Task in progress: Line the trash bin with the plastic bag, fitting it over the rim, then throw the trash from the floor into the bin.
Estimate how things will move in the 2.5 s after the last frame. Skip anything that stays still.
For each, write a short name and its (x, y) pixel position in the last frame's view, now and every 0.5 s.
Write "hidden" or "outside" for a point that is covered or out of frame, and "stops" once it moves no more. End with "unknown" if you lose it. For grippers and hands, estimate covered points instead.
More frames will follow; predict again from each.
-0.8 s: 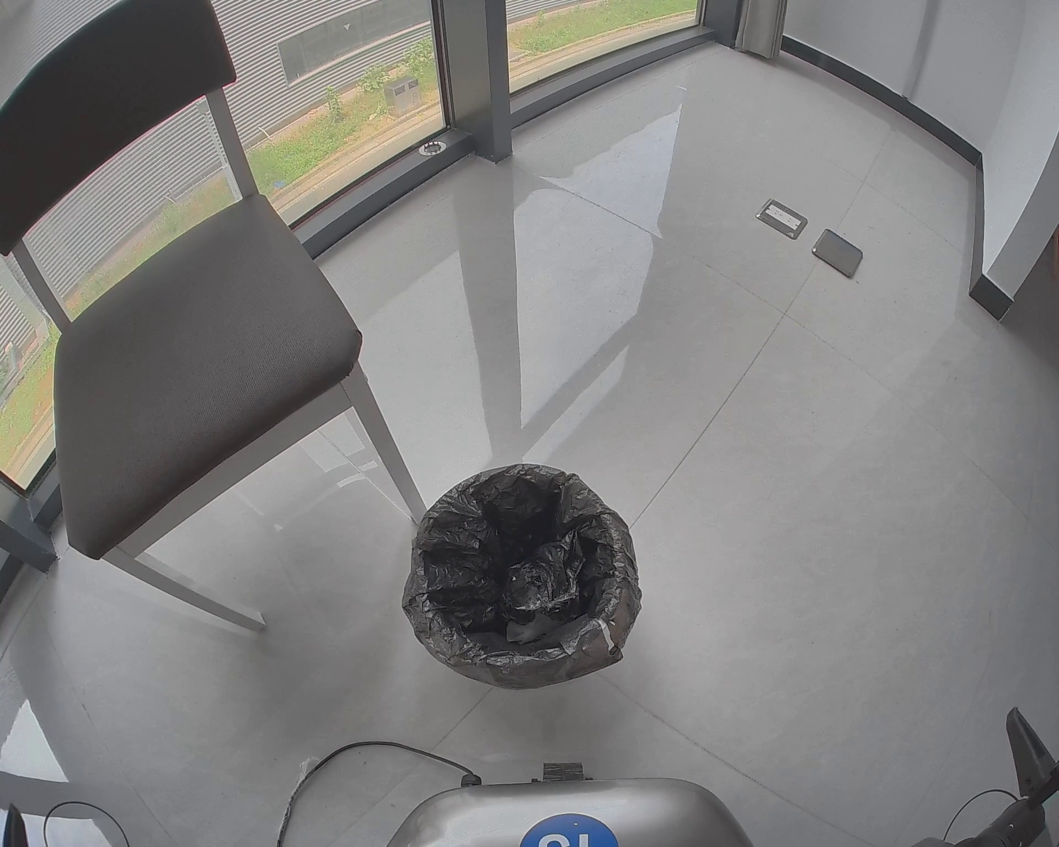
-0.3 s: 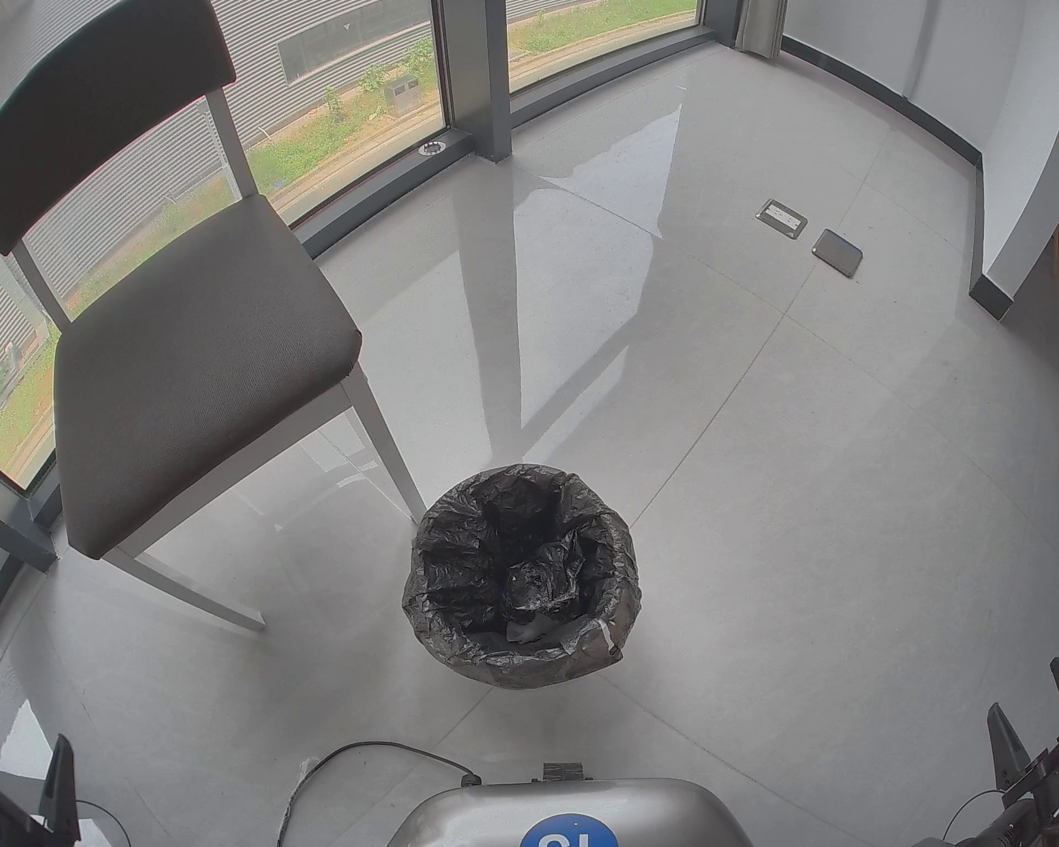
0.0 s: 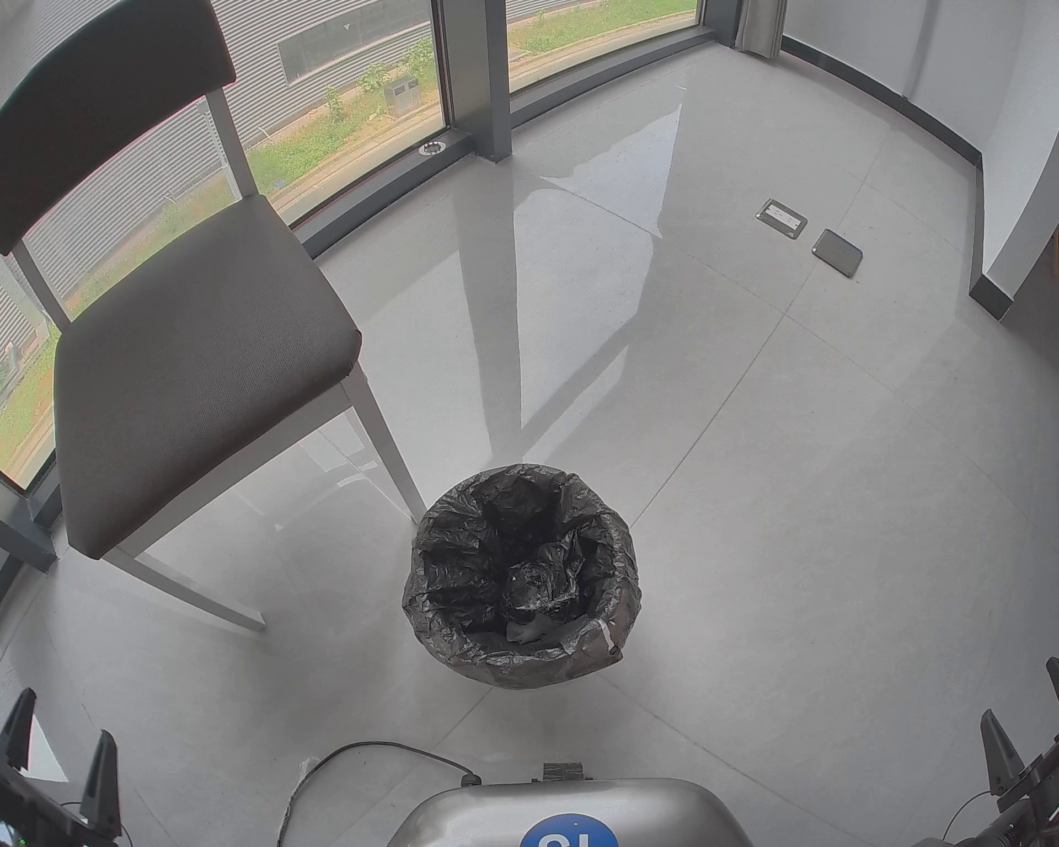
robot's left gripper: (59, 737) (84, 753) stops

